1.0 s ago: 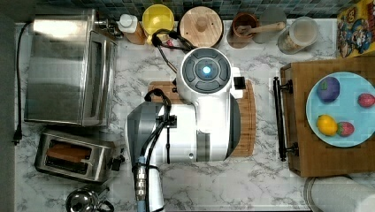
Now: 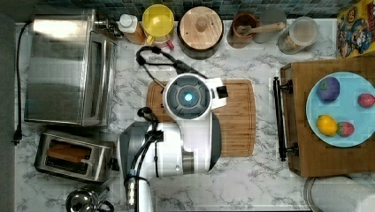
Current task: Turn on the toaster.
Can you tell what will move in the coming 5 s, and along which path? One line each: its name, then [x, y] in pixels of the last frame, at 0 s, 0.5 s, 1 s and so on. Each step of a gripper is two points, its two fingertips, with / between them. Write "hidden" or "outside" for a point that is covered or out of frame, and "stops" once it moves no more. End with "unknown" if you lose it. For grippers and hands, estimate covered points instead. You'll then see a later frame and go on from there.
gripper: [187, 103]/[183, 101] [158, 134]/[152, 132] [130, 140]/[124, 139] [120, 160]/[115, 160] [126, 169]/[120, 169] [119, 167]/[113, 166] [124, 170]/[119, 169] [129, 169]/[125, 168] [124, 168]/[119, 167] [127, 167]/[123, 166] [128, 163]/[124, 162]

